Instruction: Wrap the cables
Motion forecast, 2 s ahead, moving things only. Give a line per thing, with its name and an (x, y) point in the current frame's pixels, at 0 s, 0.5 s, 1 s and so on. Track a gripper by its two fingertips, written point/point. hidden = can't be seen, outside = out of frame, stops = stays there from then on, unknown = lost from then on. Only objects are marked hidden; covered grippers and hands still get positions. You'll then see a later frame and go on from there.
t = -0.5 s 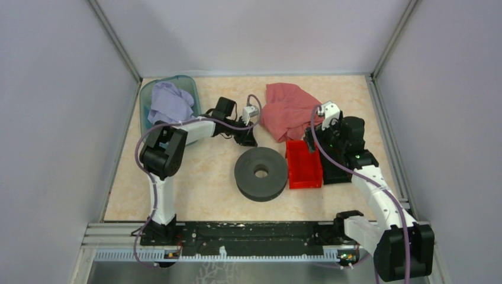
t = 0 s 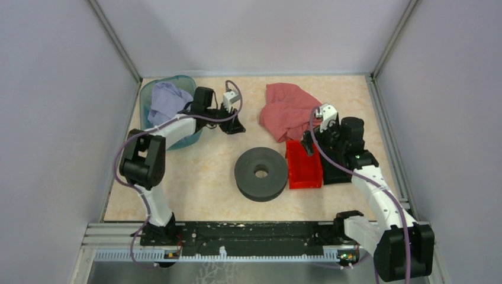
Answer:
robot's left gripper: (243, 126)/(246, 130) (200, 102)/(218, 112) (163, 101)/(188, 104) (163, 111)/(187, 115) (165, 111)/(190, 116)
robot's right gripper: (301, 141)/(320, 129) (311, 122)/(333, 114) (321, 115)/(347, 110) (324, 117)/(350, 110) (326, 117)/(352, 110)

